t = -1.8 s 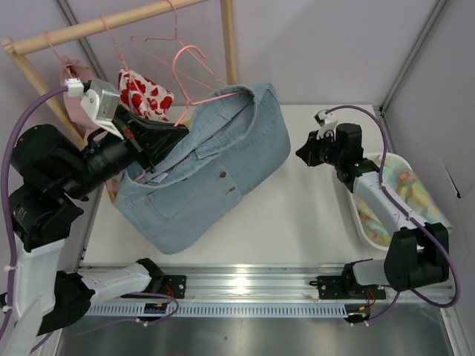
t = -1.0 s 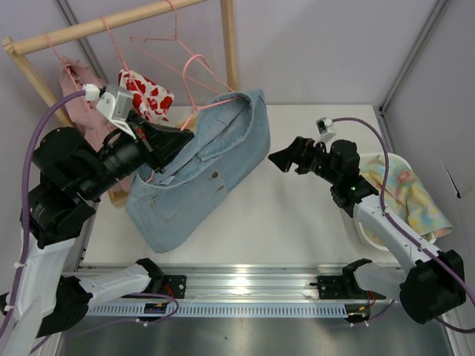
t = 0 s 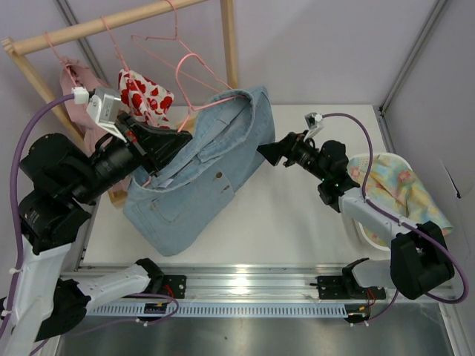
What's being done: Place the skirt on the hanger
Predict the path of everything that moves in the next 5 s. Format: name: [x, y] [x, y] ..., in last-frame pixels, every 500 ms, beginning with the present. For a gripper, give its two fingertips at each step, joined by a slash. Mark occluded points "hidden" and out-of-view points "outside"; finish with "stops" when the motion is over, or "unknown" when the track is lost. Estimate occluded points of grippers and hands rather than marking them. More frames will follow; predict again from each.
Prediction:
light blue denim skirt: [197, 171] [195, 166] [186, 161] [188, 162] [191, 155] [199, 159] [190, 171] [218, 191] [210, 191] [213, 190] [200, 193]
pink wire hanger: [193, 121] [181, 116] [168, 114] [168, 113] [165, 110] [174, 113] [191, 121] [224, 142] [227, 145] [227, 142] [208, 138]
robot's left gripper: [190, 133]/[190, 133] [178, 126]/[178, 126] [168, 125]/[168, 125] [169, 123]/[169, 123] [170, 122]/[170, 122] [173, 124]/[173, 124] [190, 130]/[190, 130] [219, 153]/[219, 153] [218, 152]/[218, 152] [219, 150]/[219, 150] [203, 145]/[203, 145]
robot's right gripper: [258, 147]/[271, 144] [258, 153]/[272, 152] [254, 143]/[263, 141] [252, 138]/[257, 137] [265, 128]/[265, 128] [280, 132]/[280, 132] [281, 127]/[299, 121] [276, 140]/[284, 128] [283, 141]/[284, 140] [290, 138]/[294, 132] [296, 126]/[315, 117]

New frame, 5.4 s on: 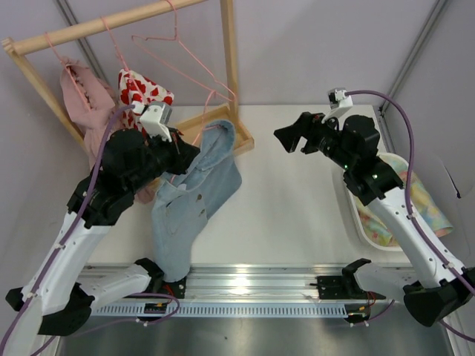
light blue denim skirt: [193, 194] [197, 180] [199, 158] [192, 144] [200, 134] [193, 125] [185, 115] [177, 106] [174, 104] [177, 103] [178, 109]
pink wire hanger: [200, 136] [192, 122] [179, 101] [169, 81] [176, 69] [170, 66] [162, 62] [155, 59] [153, 59] [159, 59] [157, 59]
robot's left gripper: [198, 148]/[198, 148] [189, 128]/[189, 128] [183, 109]/[183, 109] [175, 91]/[175, 91] [184, 81]/[184, 81] [190, 61]/[190, 61] [175, 59]/[175, 59] [161, 47]/[161, 47] [156, 49]/[156, 49] [163, 60]/[163, 60] [145, 60]/[172, 44]
robot's right gripper: [276, 131]/[297, 128] [275, 131]/[297, 130] [284, 127]/[306, 128] [285, 127]/[307, 129] [286, 127]/[307, 129] [287, 128]/[309, 129] [287, 125]/[309, 127] [284, 125]/[306, 127] [283, 126]/[304, 128] [284, 126]/[308, 128] [295, 122]/[320, 126]

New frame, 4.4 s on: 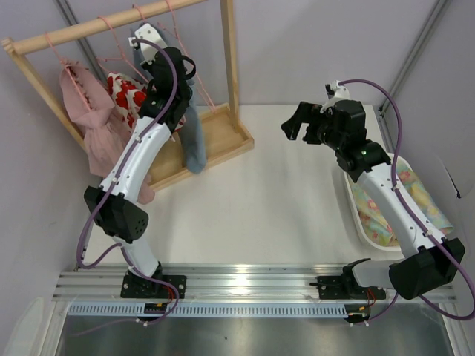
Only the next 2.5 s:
robot's left gripper: [163, 61]/[163, 61] [147, 63]/[173, 47] [135, 70]/[169, 72] [162, 187]/[186, 202] [169, 196]/[192, 203] [163, 194]/[187, 199]
robot's right gripper: [283, 126]/[307, 128] [293, 122]/[317, 126] [316, 123]/[344, 124] [324, 180]/[346, 182] [325, 187]/[345, 190] [324, 188]/[345, 189]

